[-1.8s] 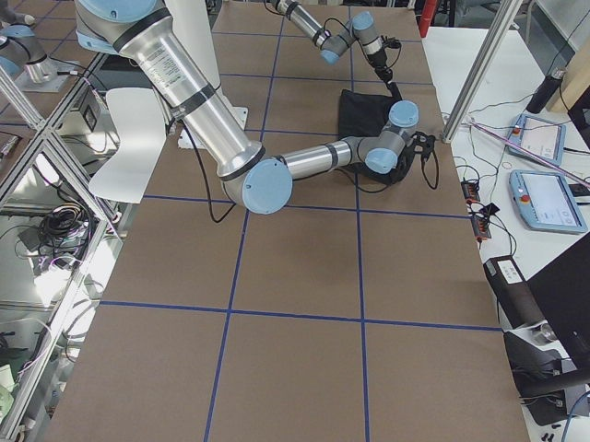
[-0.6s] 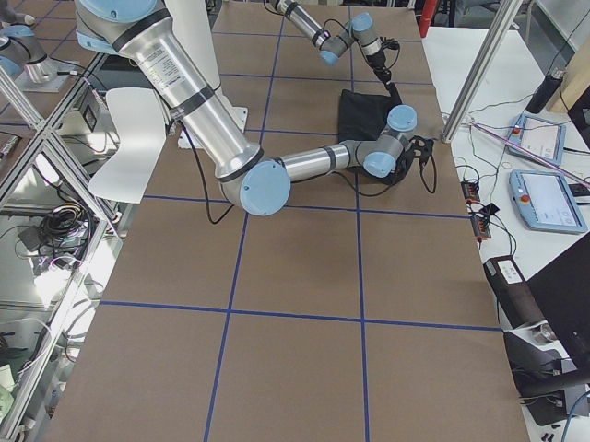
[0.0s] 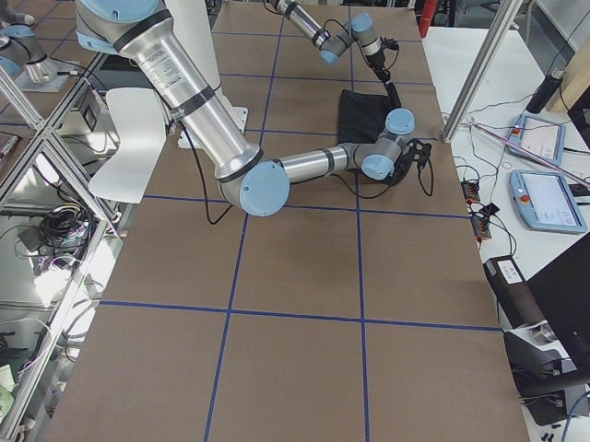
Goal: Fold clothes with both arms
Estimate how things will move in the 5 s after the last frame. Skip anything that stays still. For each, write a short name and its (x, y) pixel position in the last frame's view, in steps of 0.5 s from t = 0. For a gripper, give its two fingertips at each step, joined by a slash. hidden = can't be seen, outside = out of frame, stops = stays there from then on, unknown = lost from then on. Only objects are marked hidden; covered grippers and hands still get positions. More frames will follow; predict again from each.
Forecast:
robot's left gripper: (387, 88)/(387, 88) (388, 87)/(388, 87) (387, 87)/(387, 87) (386, 89)/(386, 89) (383, 89)/(383, 89) (378, 83)/(381, 87) (373, 77)/(377, 81) (369, 71)/(374, 74) stops
robot's right gripper: (395, 170)/(394, 173) (392, 174)/(391, 177) (389, 177)/(388, 179) (387, 176)/(386, 178) (385, 174)/(383, 179) (390, 162)/(384, 182) (390, 151)/(385, 172) (369, 146)/(363, 167) (357, 149)/(351, 168) (349, 155)/(346, 165) (340, 154)/(339, 155)

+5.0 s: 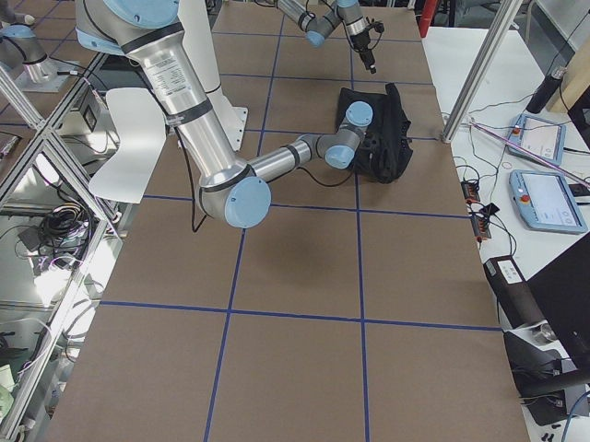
black T-shirt: (373, 134) (348, 133) (323, 132) (303, 132) (303, 132) (303, 132) (303, 132) (303, 132) (303, 132) (309, 130) (327, 124)
robot's left gripper: (368, 69)/(373, 73) (366, 69)/(371, 73) (363, 69)/(368, 73) (361, 70)/(366, 74) (339, 88)/(344, 91) (330, 93)/(337, 97) (331, 95)/(337, 100) (332, 98)/(337, 101) (335, 101)/(335, 101) (349, 101)/(349, 101) (375, 100)/(375, 101)
robot's right gripper: (340, 154)/(340, 155) (293, 130)/(293, 131) (245, 110)/(245, 110) (260, 101)/(254, 111) (304, 99)/(293, 118) (316, 100)/(306, 120) (317, 100)/(307, 120) (317, 100)/(307, 120) (317, 100)/(307, 121) (320, 103)/(310, 123) (322, 106)/(312, 127)

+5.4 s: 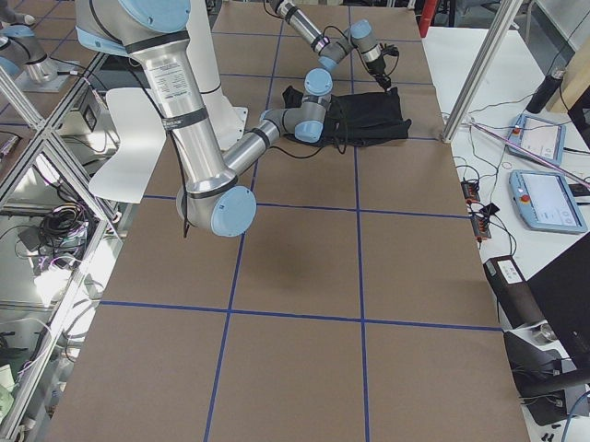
robot's left gripper: (388, 95)/(388, 95) (396, 82)/(400, 85) (383, 70)/(388, 74) (371, 66)/(374, 68) (370, 66)/(373, 68) (370, 67)/(373, 68) (370, 67)/(373, 68) (369, 67)/(373, 68) (366, 67)/(370, 68) (350, 69)/(354, 69) (348, 70)/(353, 69)
robot's right gripper: (323, 108)/(314, 129) (324, 110)/(316, 130) (318, 108)/(311, 128) (305, 101)/(299, 119) (293, 104)/(291, 110) (291, 114)/(291, 114) (294, 122)/(294, 122) (294, 127)/(294, 127) (296, 116)/(296, 117) (295, 112)/(290, 125) (299, 117)/(292, 135)

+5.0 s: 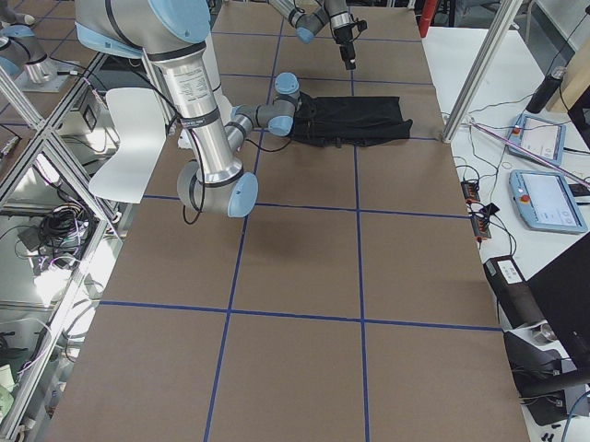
robot's left gripper: (348, 70)/(353, 69) (348, 70)/(353, 69) (348, 70)/(353, 69) (348, 70)/(352, 70) (347, 71)/(351, 71) (347, 72)/(351, 72) (335, 74)/(339, 74) (304, 80)/(308, 80) (295, 93)/(299, 94) (293, 95)/(294, 96) (287, 93)/(287, 93)
robot's right gripper: (299, 117)/(292, 135) (300, 120)/(292, 137) (296, 121)/(289, 138) (294, 122)/(287, 138) (293, 122)/(287, 136) (291, 127)/(290, 130) (291, 123)/(290, 124) (290, 120)/(289, 122) (291, 122)/(290, 123) (290, 126)/(289, 127) (288, 129)/(287, 130)

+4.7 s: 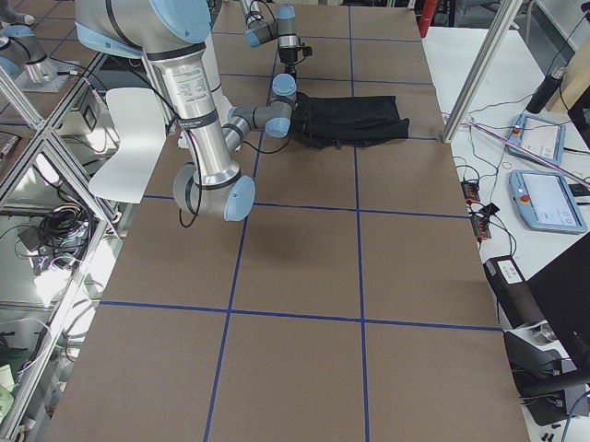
black T-shirt: (345, 121) (342, 121) (339, 121) (334, 120) (333, 119) (335, 119) (336, 119) (340, 119) stops
robot's left gripper: (291, 93)/(291, 93) (285, 94)/(285, 94) (282, 95)/(282, 95) (276, 94)/(276, 94) (262, 91)/(263, 91) (271, 77)/(271, 77) (303, 74)/(303, 74) (331, 74)/(331, 74) (339, 72)/(339, 72) (344, 79)/(344, 79) (343, 78)/(346, 79)
robot's right gripper: (289, 126)/(289, 128) (287, 132)/(286, 133) (286, 130)/(285, 131) (281, 123)/(280, 125) (268, 123)/(267, 124) (284, 109)/(283, 111) (316, 104)/(316, 106) (346, 102)/(345, 104) (360, 108)/(359, 110) (363, 110)/(362, 112) (365, 105)/(364, 113)

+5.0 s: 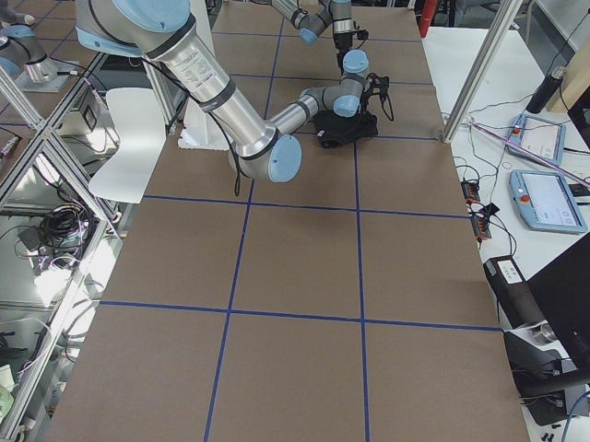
robot's left gripper: (343, 78)/(346, 79) (344, 72)/(350, 73) (347, 67)/(354, 67) (361, 46)/(364, 49) (376, 19)/(373, 26) (375, 2)/(370, 11) outside/(359, 9) outside outside/(331, 0) outside/(323, 2) outside/(320, 4)
robot's right gripper: (365, 105)/(364, 112) (366, 94)/(362, 114) (364, 98)/(359, 117) (390, 124)/(387, 144) (402, 174)/(407, 196) (389, 221)/(395, 246) (373, 247)/(376, 275) (356, 259)/(355, 288) (323, 274)/(321, 305) (309, 285)/(312, 317) (309, 285)/(312, 317)

